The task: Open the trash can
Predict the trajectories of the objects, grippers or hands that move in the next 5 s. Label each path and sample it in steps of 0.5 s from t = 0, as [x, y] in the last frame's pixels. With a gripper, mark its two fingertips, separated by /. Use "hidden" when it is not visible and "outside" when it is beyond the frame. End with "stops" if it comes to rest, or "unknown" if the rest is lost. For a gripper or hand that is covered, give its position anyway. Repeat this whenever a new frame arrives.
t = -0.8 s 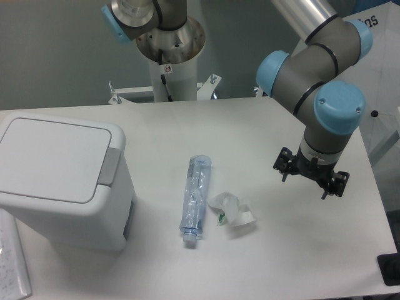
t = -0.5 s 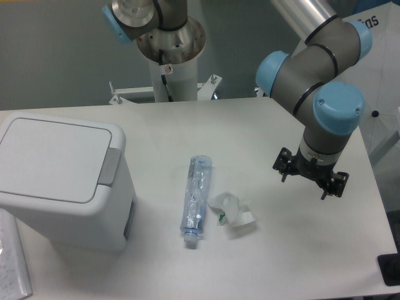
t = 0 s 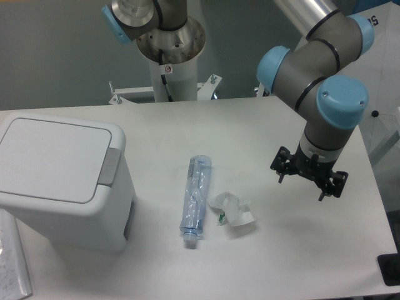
white trash can lid: [53, 160] [53, 160] [53, 160] [53, 160] [53, 160] [53, 160] [53, 160] [50, 157] [20, 133] [3, 136] [2, 137]
gripper: [320, 199]/[283, 182] [303, 196]/[262, 184] [257, 205]/[214, 196] [199, 194]/[155, 179] [171, 180]/[127, 162] [156, 185]/[111, 166] [157, 190]/[113, 172] [157, 189]/[113, 172] [157, 190]/[113, 174] [158, 192]/[112, 175] [205, 213]/[157, 201]

